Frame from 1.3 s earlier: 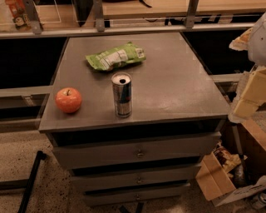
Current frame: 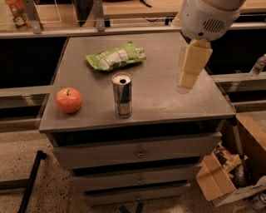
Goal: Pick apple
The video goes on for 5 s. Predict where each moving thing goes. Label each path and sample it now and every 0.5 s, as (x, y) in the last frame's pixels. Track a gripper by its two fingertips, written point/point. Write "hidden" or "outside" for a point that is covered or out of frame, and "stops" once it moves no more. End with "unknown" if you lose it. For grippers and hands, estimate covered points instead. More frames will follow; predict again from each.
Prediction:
robot gripper with yellow fingers: (183, 91)/(173, 24) (148, 89)/(135, 26) (118, 97)/(104, 37) (98, 105)/(85, 50) (93, 107)/(81, 53) (89, 110)/(79, 58) (86, 113)/(77, 62) (82, 113)/(74, 64) (78, 115)/(71, 66) (74, 116)/(68, 72) (69, 111)/(64, 88)

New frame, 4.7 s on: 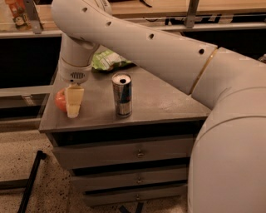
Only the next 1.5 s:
robot gripper with yellow fingers: (72, 116)/(66, 75) (68, 110)/(63, 88) stops

